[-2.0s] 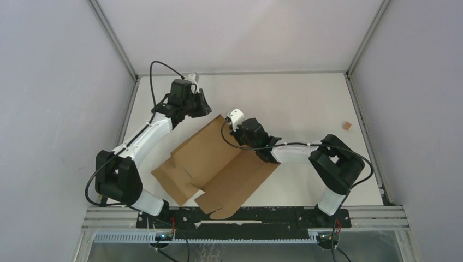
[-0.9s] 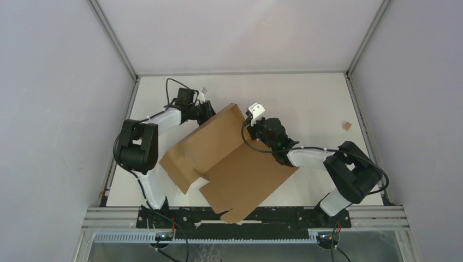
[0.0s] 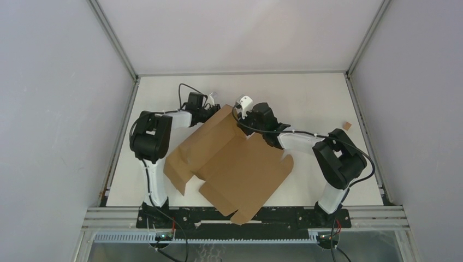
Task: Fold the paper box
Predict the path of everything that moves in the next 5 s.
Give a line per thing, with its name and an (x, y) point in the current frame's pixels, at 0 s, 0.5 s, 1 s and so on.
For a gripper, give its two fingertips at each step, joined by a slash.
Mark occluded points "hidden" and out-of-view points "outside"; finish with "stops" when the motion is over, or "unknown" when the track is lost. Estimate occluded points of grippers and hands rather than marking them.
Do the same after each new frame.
brown cardboard box: (229, 163) (232, 161) (234, 156) (234, 152) (233, 150) (234, 150) (230, 154) (227, 156) (224, 155) stops
robot's left gripper: (232, 127)/(234, 126) (237, 128)/(239, 126) (241, 127)/(243, 125) (245, 122)/(245, 119) (246, 123)/(246, 120) (247, 129)/(248, 127) (235, 131)/(237, 130) (213, 126)/(214, 125) (230, 130)/(232, 129) (238, 147)/(239, 147) (238, 150)/(238, 150)
robot's right gripper: (237, 124)/(237, 124) (235, 122)/(235, 122) (235, 120)/(236, 119) (231, 114)/(232, 113) (228, 113)/(229, 112) (235, 117)/(235, 117) (244, 122)/(244, 122) (257, 137)/(257, 137) (256, 133)/(256, 133) (254, 136)/(255, 136) (254, 141)/(255, 141)

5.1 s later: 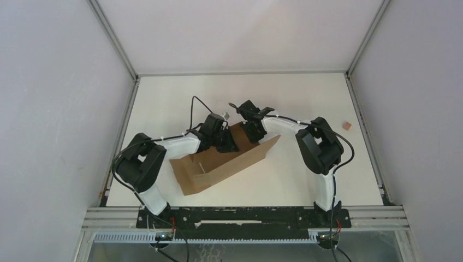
brown cardboard box: (221, 158) (225, 155) (229, 155) (233, 168) (231, 164) (228, 156) (225, 149) (222, 146) (222, 149) (222, 153) (227, 158)
robot's left gripper: (238, 150)/(238, 150) (239, 149)/(239, 149) (226, 130)/(227, 130) (200, 120)/(201, 119) (203, 124)/(204, 124) (205, 123)/(206, 122) (205, 124)/(206, 124) (205, 125)/(206, 125) (205, 125)/(206, 125) (203, 126)/(204, 126) (199, 126)/(200, 126)
robot's right gripper: (255, 141)/(255, 141) (258, 140)/(258, 140) (261, 137)/(261, 137) (253, 131)/(253, 131) (254, 125)/(254, 125) (251, 120)/(251, 120) (254, 125)/(254, 125) (253, 129)/(256, 128) (253, 132)/(256, 130) (249, 132)/(250, 132) (246, 125)/(246, 125)

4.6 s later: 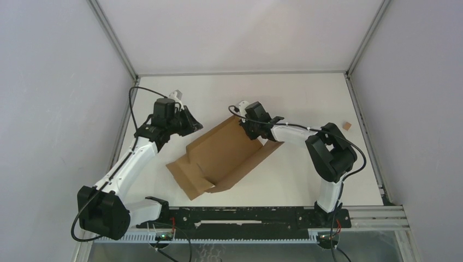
brown cardboard box: (223, 156) (229, 158) (238, 157) (242, 157) (242, 156) stops
robot's left gripper: (200, 126)/(201, 126) (193, 124)/(195, 123) (177, 129)/(179, 128) (169, 141)/(170, 140) (172, 154)/(174, 152) (186, 152)/(189, 149) (189, 147)/(193, 144) (192, 147)/(195, 144) (197, 154)/(200, 151) (204, 159)/(207, 156) (201, 153)/(206, 150)
robot's right gripper: (248, 133)/(249, 132) (247, 122)/(247, 122) (260, 125)/(260, 125) (266, 123)/(266, 123) (267, 122)/(267, 122) (267, 123)/(267, 123) (267, 123)/(267, 123) (266, 125)/(266, 125) (265, 125)/(265, 125) (262, 126)/(262, 126) (261, 127)/(261, 127)

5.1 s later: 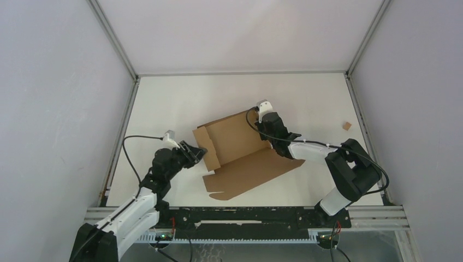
brown cardboard box: (243, 153) (240, 151) (239, 154) (233, 160) (229, 166) (227, 172) (227, 176) (228, 178) (229, 179) (235, 179) (242, 180)
robot's left gripper: (201, 152)/(206, 149) (201, 150)/(206, 148) (202, 149)/(207, 147) (199, 148)/(203, 147) (195, 148)/(199, 147) (194, 148)/(200, 147) (195, 152)/(200, 151) (196, 152)/(201, 152) (195, 152)/(199, 152) (199, 153)/(204, 153) (207, 159)/(212, 160)
robot's right gripper: (261, 127)/(261, 127) (260, 128)/(260, 128) (261, 132)/(261, 132) (260, 136)/(260, 136) (258, 141)/(258, 141) (257, 142)/(257, 142) (259, 144)/(259, 144) (260, 146)/(260, 146) (260, 147)/(260, 147) (262, 145)/(262, 145) (268, 145)/(268, 145)

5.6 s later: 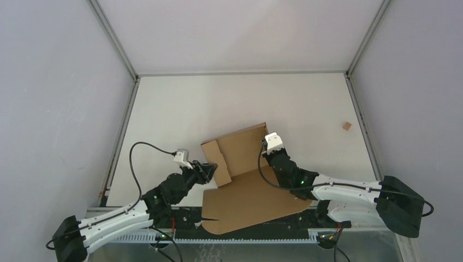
brown cardboard box: (250, 180) (251, 181) (252, 182) (249, 183) (244, 184) (240, 184) (240, 182) (240, 182) (242, 183) (241, 182) (237, 182)
robot's left gripper: (210, 164)/(216, 165) (211, 167)/(217, 167) (212, 171)/(220, 172) (214, 172)/(220, 173) (208, 172)/(213, 172) (203, 170)/(210, 169) (200, 170)/(209, 169) (201, 170)/(213, 169) (205, 171)/(217, 170) (206, 171)/(218, 169) (200, 170)/(210, 168)

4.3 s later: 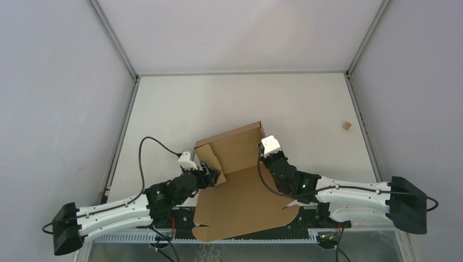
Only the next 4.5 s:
brown cardboard box: (242, 182) (237, 182) (237, 183) (239, 183) (239, 182) (240, 184) (237, 183) (233, 182) (249, 180) (238, 158)
robot's left gripper: (206, 171)/(219, 171) (203, 170)/(213, 168) (191, 175)/(199, 173) (191, 173)/(201, 172) (199, 169)/(209, 167) (203, 170)/(213, 169) (204, 169)/(214, 168) (201, 169)/(209, 168) (191, 158)/(207, 155) (185, 152)/(201, 149)
robot's right gripper: (267, 144)/(267, 144) (266, 145)/(266, 145) (267, 145)/(267, 145) (267, 145)/(267, 145) (264, 143)/(264, 143) (263, 144)/(263, 144) (263, 145)/(263, 145) (261, 146)/(261, 146) (273, 142)/(273, 142) (271, 152)/(276, 151)

